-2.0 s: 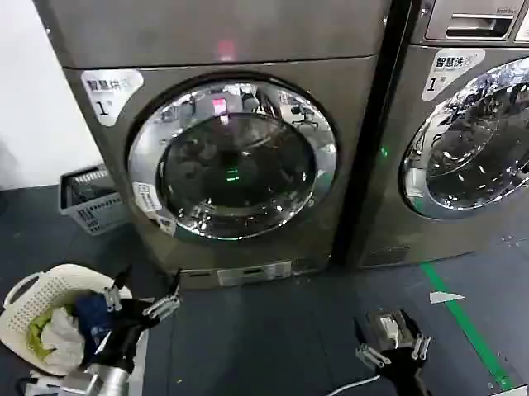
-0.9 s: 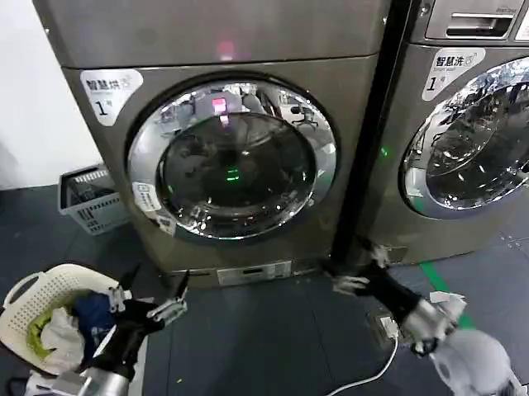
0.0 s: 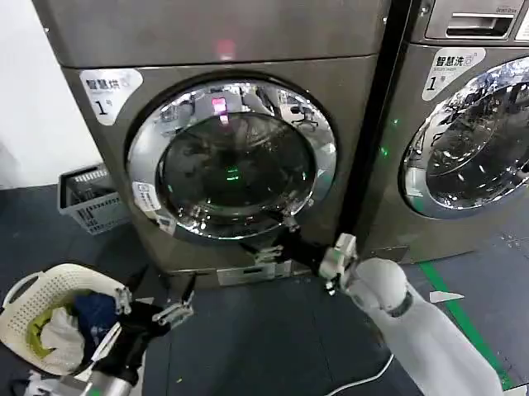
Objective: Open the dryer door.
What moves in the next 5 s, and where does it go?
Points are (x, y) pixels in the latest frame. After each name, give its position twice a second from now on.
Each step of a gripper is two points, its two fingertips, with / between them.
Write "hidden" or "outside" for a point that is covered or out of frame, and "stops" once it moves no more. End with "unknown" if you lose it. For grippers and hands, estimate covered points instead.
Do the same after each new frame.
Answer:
right gripper: (240, 244)/(263, 210) (212, 232)/(240, 203) (194, 229)/(222, 198) (175, 228)/(205, 195) (164, 226)/(192, 192) (154, 224)/(182, 191) (143, 224)/(171, 189) (136, 224)/(165, 189) (128, 226)/(160, 191) (124, 231)/(158, 194) (123, 240)/(156, 200)

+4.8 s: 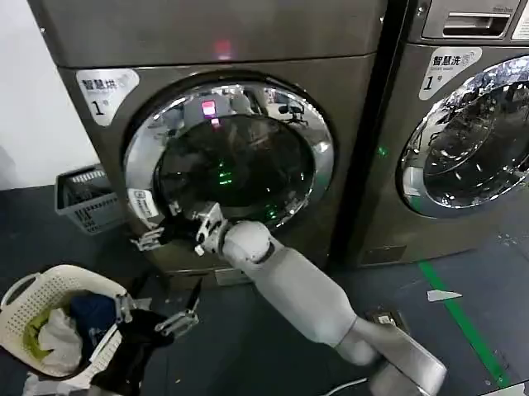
round chrome-rimmed dryer door: (229, 163) (226, 168) (224, 174) (224, 181) (223, 188) (226, 198) (236, 206) (242, 212) (249, 219) (256, 225) (264, 231)
left gripper: (150, 271)/(201, 278) (123, 266)/(174, 277) (92, 276)/(144, 285) (64, 258)/(116, 262) (37, 240)/(88, 238) (44, 229)/(93, 230) (57, 219)/(103, 225) (90, 218)/(132, 228) (123, 216)/(161, 231) (155, 215)/(189, 236) (183, 220)/(216, 255)
right gripper: (124, 235)/(157, 196) (122, 247)/(155, 206) (122, 256)/(155, 214) (130, 275)/(157, 224) (138, 294)/(160, 234) (152, 310)/(168, 248) (183, 333)/(187, 266) (224, 325)/(223, 264) (265, 317)/(258, 262) (313, 301)/(307, 254) (387, 258)/(407, 218)

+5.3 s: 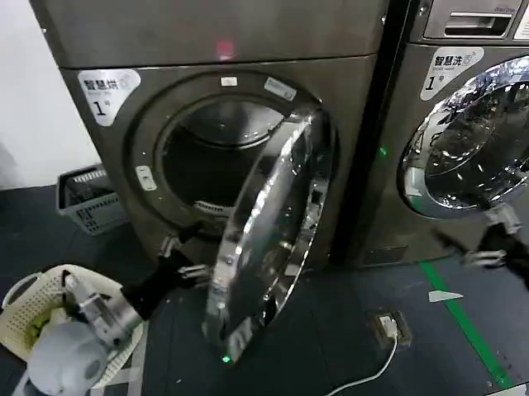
round chrome-rimmed dryer door: (269, 234) (298, 245) (361, 253) (411, 249) (434, 232) (438, 213) (437, 207) (435, 202) stops
left gripper: (201, 223)/(232, 266) (241, 238)/(279, 275) (300, 249)/(329, 283) (352, 246)/(383, 284) (393, 243)/(424, 280) (414, 230)/(446, 266) (427, 229)/(461, 265) (427, 215)/(461, 252) (407, 200)/(443, 240) (360, 210)/(391, 258) (253, 246)/(274, 285)

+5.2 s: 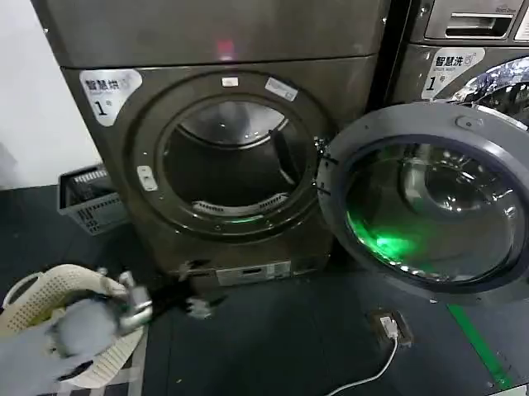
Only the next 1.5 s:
left gripper: (210, 261)/(227, 296) (154, 273)/(169, 309) (98, 285)/(111, 323) (41, 297)/(53, 336)

